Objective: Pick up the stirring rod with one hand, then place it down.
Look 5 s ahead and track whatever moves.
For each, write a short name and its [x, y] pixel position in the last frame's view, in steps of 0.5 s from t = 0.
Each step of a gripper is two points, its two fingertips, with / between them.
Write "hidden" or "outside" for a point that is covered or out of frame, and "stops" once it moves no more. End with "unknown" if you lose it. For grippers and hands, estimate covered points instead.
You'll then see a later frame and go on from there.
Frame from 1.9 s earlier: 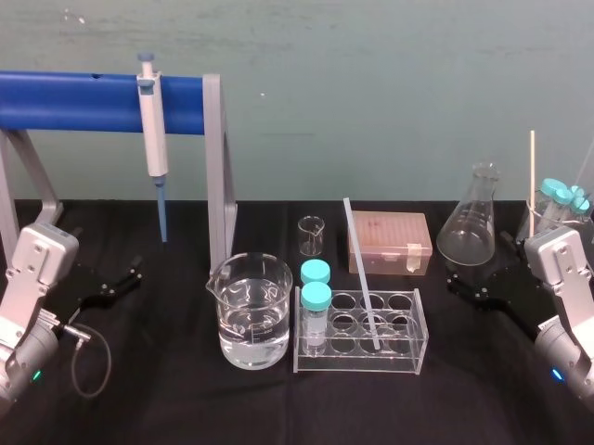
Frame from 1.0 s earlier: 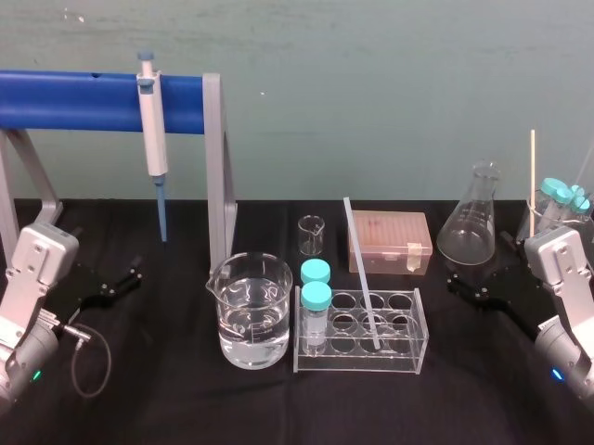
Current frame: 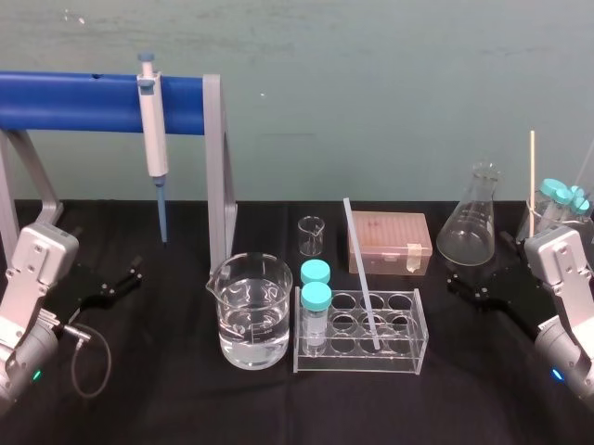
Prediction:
white stirring rod: [362, 275] [362, 275] [362, 275] [362, 275] [362, 275] [362, 275] [362, 275] [361, 275] [366, 259] [374, 231] [410, 181]
robot's right gripper: [447, 263]/[498, 237] [439, 239]/[491, 218] [369, 217]/[417, 200] [336, 230]/[381, 215] [318, 243]/[361, 227] [319, 242]/[360, 227] [329, 238]/[351, 230] [341, 236]/[345, 234] [344, 221]/[348, 219] [354, 205]/[358, 203] [406, 121]/[410, 118]

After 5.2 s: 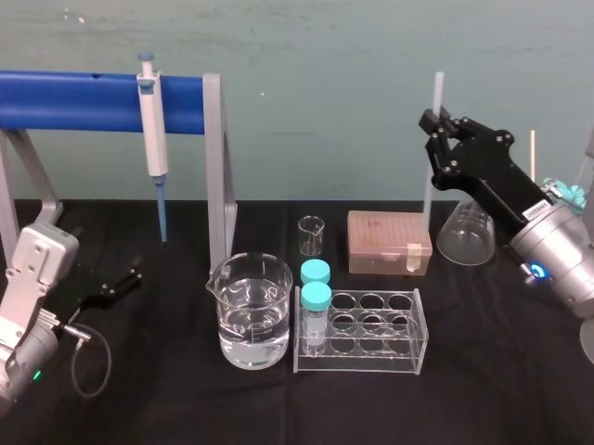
white stirring rod: [432, 155] [442, 160] [438, 165] [435, 168] [435, 169] [435, 169] [434, 169] [432, 171] [432, 171] [429, 173] [412, 188]
robot's right gripper: [422, 114]/[427, 112] [431, 121]/[436, 119] [426, 127]/[431, 124] [425, 128]/[430, 126] [425, 129]/[430, 127] [425, 129]/[430, 127] [423, 130]/[428, 127] [422, 131]/[427, 129] [422, 131]/[427, 129] [421, 134]/[426, 131] [404, 146]/[408, 144]

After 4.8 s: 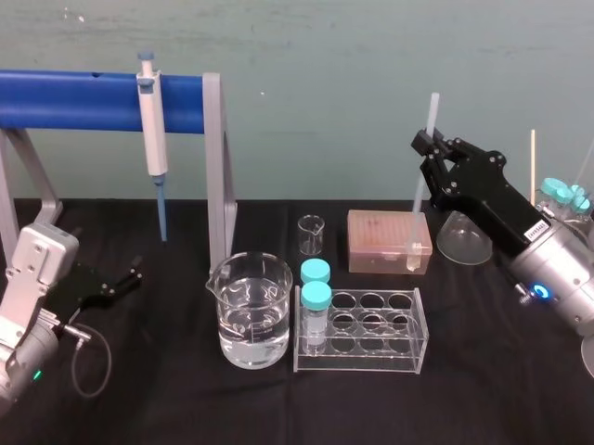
white stirring rod: [422, 174] [397, 210] [384, 227] [375, 243] [371, 258] [367, 270] [361, 274] stops
robot's right gripper: [414, 135]/[419, 133] [389, 171]/[393, 169] [371, 193]/[374, 191] [365, 205]/[368, 202] [360, 223]/[364, 221] [357, 234]/[360, 232] [357, 238]/[360, 236] [346, 240]/[364, 229] [338, 245]/[372, 225] [422, 199]/[472, 187] [438, 226]/[489, 219]

